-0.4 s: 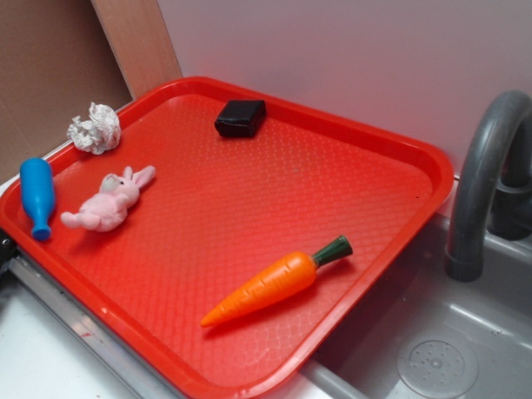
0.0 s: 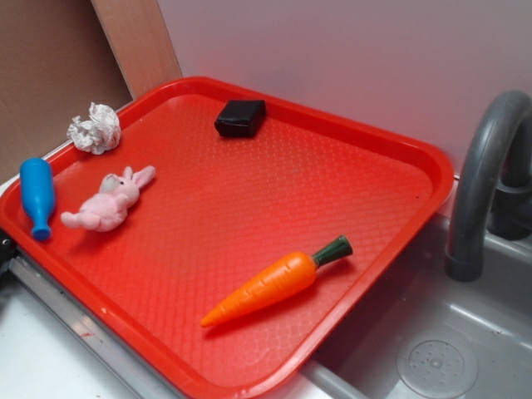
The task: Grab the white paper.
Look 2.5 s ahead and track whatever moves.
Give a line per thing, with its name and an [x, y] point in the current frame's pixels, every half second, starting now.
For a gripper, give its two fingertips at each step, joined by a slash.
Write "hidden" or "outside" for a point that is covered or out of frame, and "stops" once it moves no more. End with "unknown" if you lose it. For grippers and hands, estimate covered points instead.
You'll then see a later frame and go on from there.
crumpled white paper: [95, 130] [95, 130] [95, 130] [95, 130] [91, 132] [86, 137]
robot's right gripper: outside outside/[17, 15] [16, 73]/[72, 58] [41, 108]/[95, 94] [52, 124]/[97, 113] [62, 116]/[82, 112]

